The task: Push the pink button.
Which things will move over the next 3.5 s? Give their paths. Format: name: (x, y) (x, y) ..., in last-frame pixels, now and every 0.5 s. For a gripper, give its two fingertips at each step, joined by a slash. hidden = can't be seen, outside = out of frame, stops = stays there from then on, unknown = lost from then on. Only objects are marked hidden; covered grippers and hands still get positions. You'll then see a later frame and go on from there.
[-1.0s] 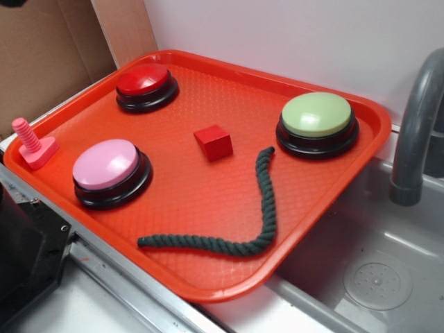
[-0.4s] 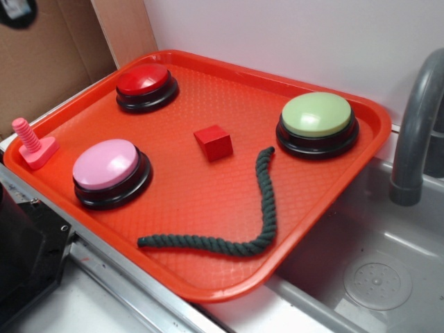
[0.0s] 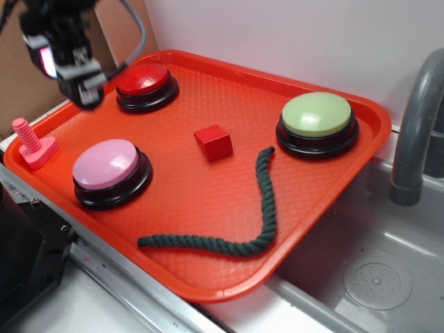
robot's right gripper: (61, 81)/(91, 104) (71, 130)/(96, 161) (78, 140)/(100, 172) (112, 142)/(131, 170) (98, 134)/(117, 161) (74, 98)/(99, 121) (75, 92)/(98, 114) (62, 82)/(87, 103)

